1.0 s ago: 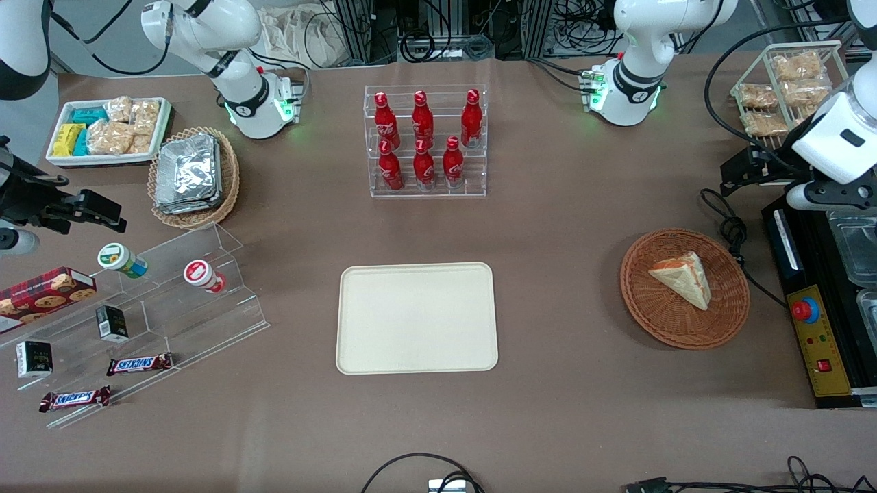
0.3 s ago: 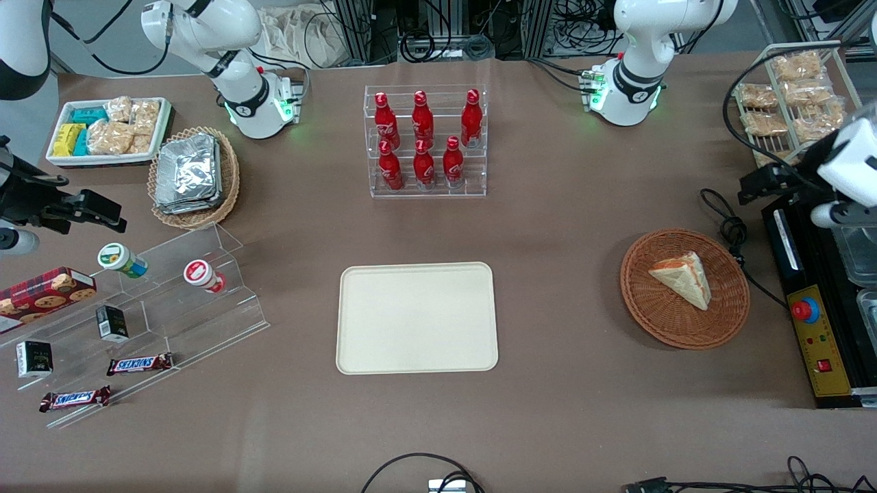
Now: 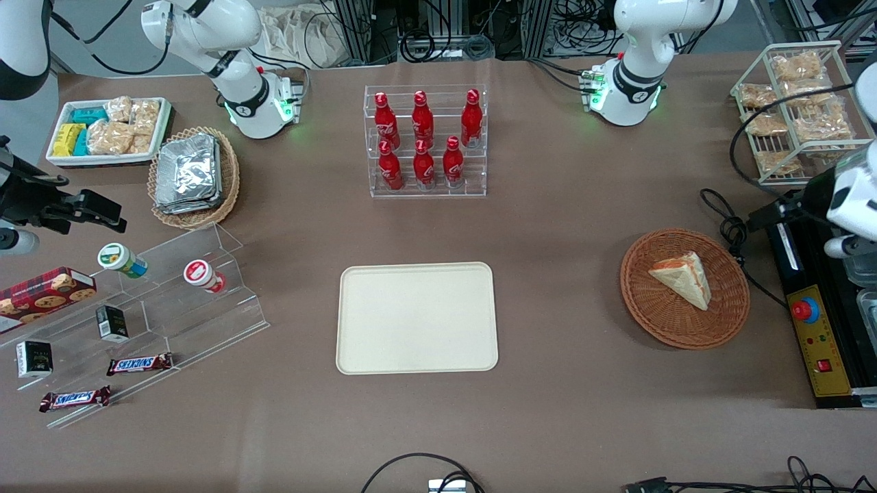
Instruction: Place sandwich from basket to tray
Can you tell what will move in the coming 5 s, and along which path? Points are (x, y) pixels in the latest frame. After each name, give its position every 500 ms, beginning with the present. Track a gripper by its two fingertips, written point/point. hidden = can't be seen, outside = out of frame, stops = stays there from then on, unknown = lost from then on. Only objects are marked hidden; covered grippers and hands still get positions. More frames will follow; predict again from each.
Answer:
triangular wrapped sandwich: (684, 279) (684, 279) (684, 279) (684, 280) (684, 282) (686, 280) (682, 271) (634, 270) (585, 274) (546, 282) (510, 290)
gripper: (750, 226)/(796, 216) (717, 255)/(749, 233) (698, 275)/(720, 249) (674, 288)/(693, 261) (670, 290)/(688, 265) (676, 282)/(683, 272) (681, 263)/(687, 258) (627, 256)/(635, 254) (579, 259)/(588, 258) (547, 270)/(555, 269) (496, 288)/(504, 287)

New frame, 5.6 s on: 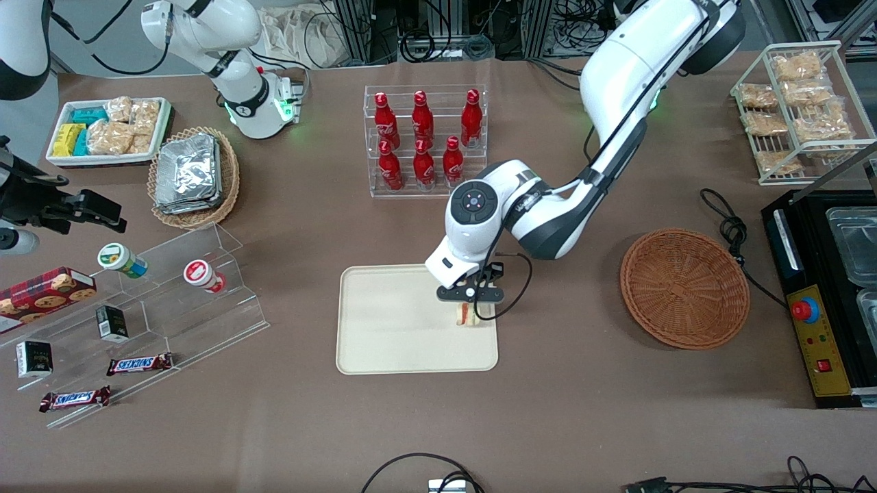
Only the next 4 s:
gripper: (466, 284)/(474, 284) (462, 292)/(469, 292) (462, 291)/(470, 292) (452, 288)/(476, 289) (450, 291)/(488, 290) (482, 304)/(523, 297) (563, 329)/(607, 312) (605, 327)/(650, 307) (658, 312)/(709, 298)

